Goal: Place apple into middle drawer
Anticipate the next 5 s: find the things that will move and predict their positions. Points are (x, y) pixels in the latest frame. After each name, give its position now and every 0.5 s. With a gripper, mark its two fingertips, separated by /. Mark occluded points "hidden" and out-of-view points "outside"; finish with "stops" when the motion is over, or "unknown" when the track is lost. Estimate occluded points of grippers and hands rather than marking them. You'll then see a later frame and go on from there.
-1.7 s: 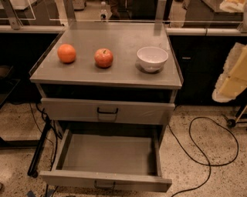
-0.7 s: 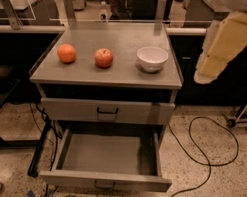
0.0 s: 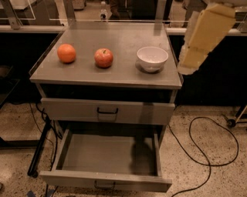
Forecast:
yellow-fingered robot gripper: (186, 72)/(189, 0) (175, 64)/(179, 0) (163, 56)/(169, 0) (153, 52)/(159, 1) (145, 55)/(150, 5) (137, 59)/(141, 8) (127, 58)/(130, 13) (116, 53)/(119, 18) (108, 53)/(111, 22) (107, 54)/(110, 25) (106, 56)/(109, 28)

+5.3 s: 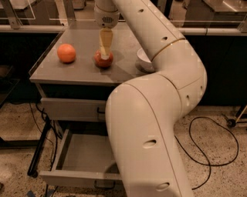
red apple: (104, 58) (104, 58) (104, 58) (104, 58) (104, 58) (104, 58) (104, 55) (105, 53) (105, 51) (107, 50) (109, 52)
yellow-fingered robot gripper: (105, 58)/(108, 31) (104, 61)/(108, 36) (103, 64)/(107, 39) (102, 67)/(106, 42) (101, 70)/(106, 45) (100, 68)/(105, 48) (99, 65)/(104, 52) (100, 62)/(105, 49) (100, 60)/(105, 47) (101, 58)/(107, 45) (102, 62)/(108, 48)

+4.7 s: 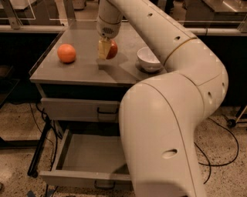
red apple: (108, 49) (109, 54) (110, 59) (112, 63) (114, 68) (112, 91) (113, 104) (114, 122) (115, 128) (117, 136) (122, 148)
yellow-fingered robot gripper: (101, 58)/(107, 45) (102, 63)/(108, 49) (103, 69)/(109, 54) (104, 74)/(111, 58) (106, 79)/(112, 63) (104, 103)/(111, 85) (104, 115)/(111, 99) (105, 132)/(112, 117) (106, 137)/(112, 123) (107, 144)/(114, 131) (112, 155)/(120, 144)

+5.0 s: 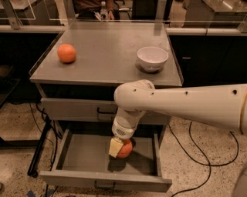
red apple: (122, 148) (123, 150) (127, 150) (128, 150) (127, 153) (126, 155) (125, 155) (123, 156) (121, 158) (119, 161) (119, 161)
yellow-fingered robot gripper: (112, 155)/(120, 144) (112, 157)/(120, 146) (116, 155)/(124, 145) (117, 154)/(125, 145) (116, 155)/(124, 147) (115, 157)/(123, 149) (114, 156)/(122, 148) (112, 156)/(120, 149) (110, 158)/(118, 152) (109, 160)/(117, 154) (110, 160)/(118, 154)

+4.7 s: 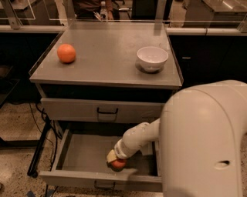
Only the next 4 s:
yellow-fingered robot gripper: (108, 161)/(117, 155) (110, 160)/(118, 153) (112, 159)/(119, 152) (112, 158)/(120, 151) (112, 157)/(119, 151) (109, 159)/(117, 153) (109, 160)/(117, 153) (108, 160)/(117, 153) (100, 161)/(120, 147)

